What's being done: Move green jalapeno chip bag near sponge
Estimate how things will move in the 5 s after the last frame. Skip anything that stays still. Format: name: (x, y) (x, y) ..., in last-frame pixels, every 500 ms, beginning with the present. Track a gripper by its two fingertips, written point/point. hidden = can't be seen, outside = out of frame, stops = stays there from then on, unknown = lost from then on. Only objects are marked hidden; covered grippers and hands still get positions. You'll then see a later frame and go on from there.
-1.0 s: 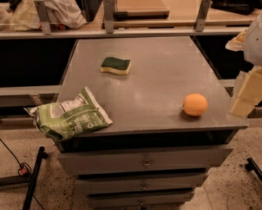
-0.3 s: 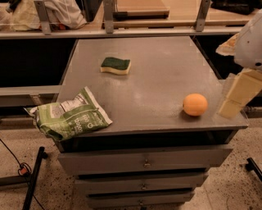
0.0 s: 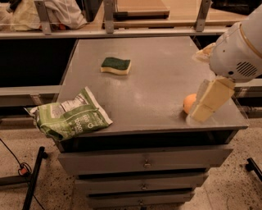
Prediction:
robot gripper: (191, 122)/(193, 57) (165, 122)/(171, 57) (156, 120)/(165, 57) (155, 116)/(167, 57) (148, 116)/(160, 60) (137, 119)/(149, 65) (124, 124)/(137, 71) (111, 129)/(124, 76) (101, 134)/(115, 82) (96, 134)/(111, 86) (92, 133)/(106, 91)

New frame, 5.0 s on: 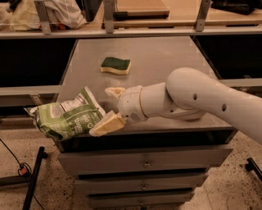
green jalapeno chip bag: (70, 116) (67, 115) (63, 114) (71, 111) (91, 100) (111, 93) (126, 93) (133, 89) (138, 82) (138, 76) (137, 74)
orange: (195, 105) (195, 105) (195, 105) (195, 105) (195, 105) (196, 105) (201, 105) stops
robot gripper: (92, 133)/(106, 91) (91, 124)/(99, 99) (91, 116)/(93, 108) (98, 109)/(100, 103) (115, 98)/(117, 92) (134, 91)/(136, 86) (150, 94)/(152, 89) (156, 89)/(158, 84) (160, 80)/(162, 75) (158, 72)/(160, 68) (157, 70)/(159, 66)

